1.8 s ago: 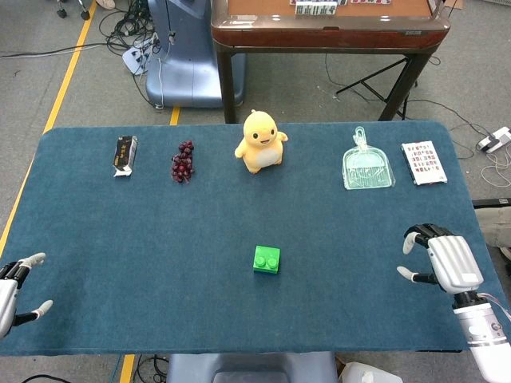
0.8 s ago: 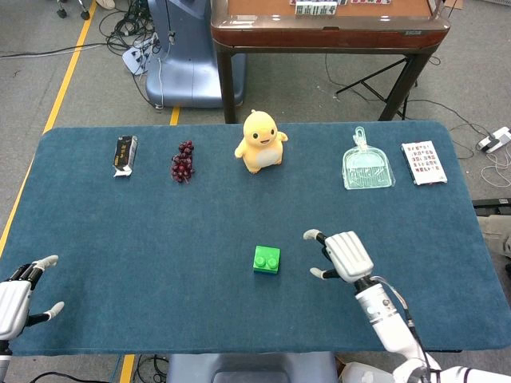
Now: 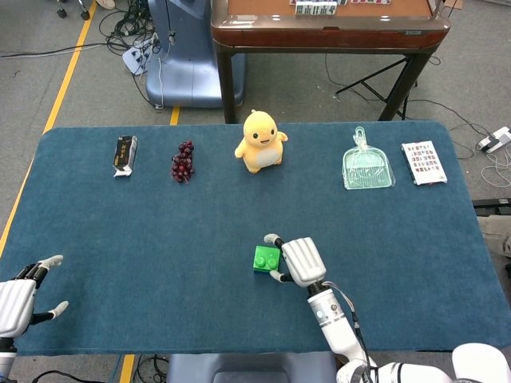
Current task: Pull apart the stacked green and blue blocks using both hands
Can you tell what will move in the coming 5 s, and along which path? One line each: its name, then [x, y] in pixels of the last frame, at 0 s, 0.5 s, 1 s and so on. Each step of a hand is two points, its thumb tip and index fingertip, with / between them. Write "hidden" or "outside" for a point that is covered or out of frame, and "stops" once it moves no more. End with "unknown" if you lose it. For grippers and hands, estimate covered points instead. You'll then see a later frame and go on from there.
green toy block: [267, 259] [267, 259] [270, 255] [272, 253] [272, 252] [272, 252] [273, 253] [272, 245] [266, 229] [249, 224] [230, 227]
blue toy block: [266, 263] [266, 263] [269, 259] [271, 256] [271, 255] [271, 255] [272, 256] [269, 248] [261, 232] [243, 227] [224, 231]
left robot hand: [68, 303]/[62, 258] [69, 304]/[63, 258] [69, 304]/[64, 259] [70, 303]/[65, 258] [70, 303]/[65, 258] [70, 304]/[65, 259] [71, 304]/[66, 259] [78, 294]/[72, 249] [124, 268]/[120, 222] [172, 257]/[172, 213] [202, 257]/[204, 214]
right robot hand: [271, 272]/[265, 240] [263, 274]/[257, 243] [269, 269]/[265, 236] [278, 266]/[274, 234] [280, 265]/[274, 233] [277, 266]/[271, 235] [276, 266]/[271, 238] [274, 259]/[271, 230] [268, 245]/[266, 213] [252, 241]/[249, 206] [233, 245]/[229, 209]

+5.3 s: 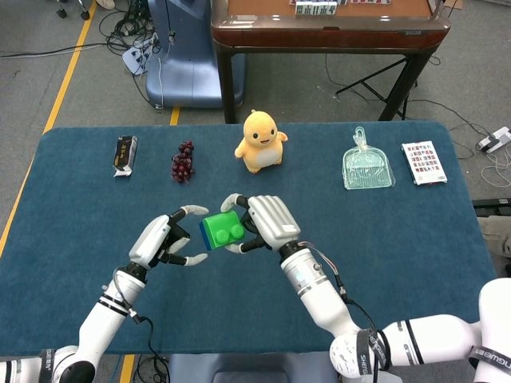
green toy block: [223, 230] [215, 231] [213, 231] [213, 232] [215, 229] [227, 224] [264, 219] [289, 231] [290, 239] [295, 240] [295, 240]
blue toy block: [217, 233] [210, 234] [210, 234] [209, 235] [206, 234] [208, 237] [214, 239] [224, 235] [243, 223] [270, 218] [270, 218]
left robot hand: [207, 255]/[208, 211] [210, 255]/[212, 212] [212, 253]/[211, 214] [211, 252]/[209, 215] [209, 251]/[207, 214] [211, 254]/[206, 216] [215, 256]/[216, 222] [225, 250]/[227, 219] [198, 243]/[196, 202] [146, 245]/[139, 197] [61, 266]/[49, 216]
right robot hand: [226, 247]/[223, 211] [217, 248]/[214, 211] [215, 248]/[212, 212] [215, 249]/[212, 213] [217, 247]/[215, 210] [228, 241]/[227, 205] [265, 235]/[265, 203] [290, 245]/[290, 217] [299, 243]/[297, 206] [322, 241]/[320, 207] [371, 249]/[369, 216]

